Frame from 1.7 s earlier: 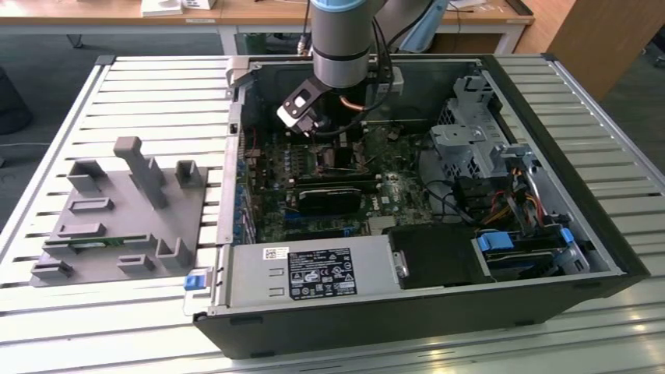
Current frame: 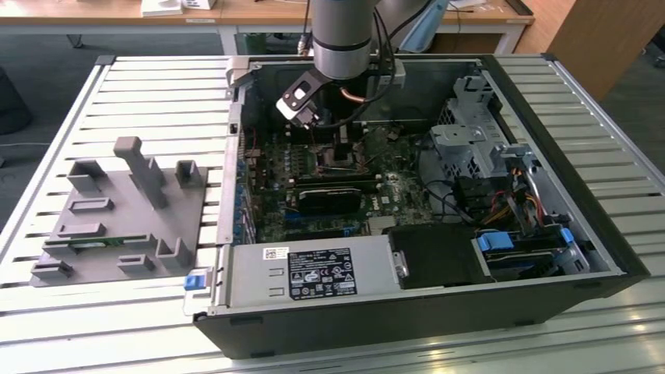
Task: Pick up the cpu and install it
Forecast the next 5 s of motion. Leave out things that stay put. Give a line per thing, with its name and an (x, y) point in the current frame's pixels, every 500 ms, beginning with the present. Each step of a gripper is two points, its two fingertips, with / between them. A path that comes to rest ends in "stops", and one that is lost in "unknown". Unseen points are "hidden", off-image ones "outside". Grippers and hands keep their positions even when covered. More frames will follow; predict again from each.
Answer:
gripper: (340, 166)/(339, 156) (340, 162)/(339, 159) (340, 160)/(340, 160) (340, 160)/(340, 160) (340, 159)/(340, 159) (340, 158)/(340, 158) (340, 156)/(340, 156) (340, 155)/(340, 154) (340, 153)/(340, 153) (341, 151)/(340, 151) (341, 147)/(341, 147)

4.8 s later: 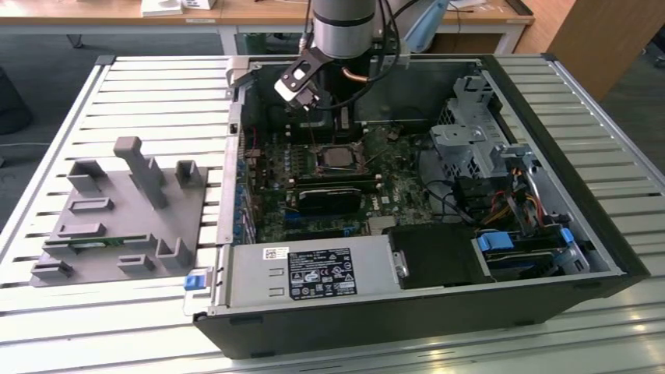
gripper: (341, 149)/(341, 149) (341, 144)/(341, 144) (342, 140)/(342, 139) (342, 141)/(342, 141) (342, 142)/(342, 142) (345, 142)/(345, 142) (347, 141)/(347, 141) (347, 140)/(347, 140) (349, 140)/(349, 139) (353, 140)/(353, 139) (357, 139)/(357, 139)

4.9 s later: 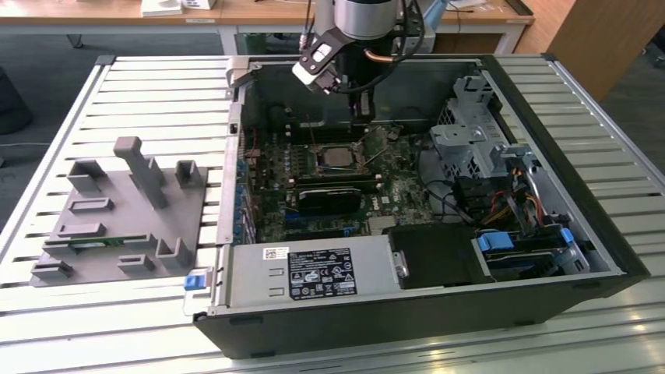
gripper: (357, 139)/(357, 139) (360, 139)/(360, 139) (364, 139)/(364, 139) (369, 139)/(369, 139) (372, 139)/(372, 139) (374, 139)/(374, 139) (375, 139)/(375, 139) (377, 140)/(377, 139) (381, 140)/(381, 139) (385, 139)/(385, 139) (389, 140)/(389, 139)

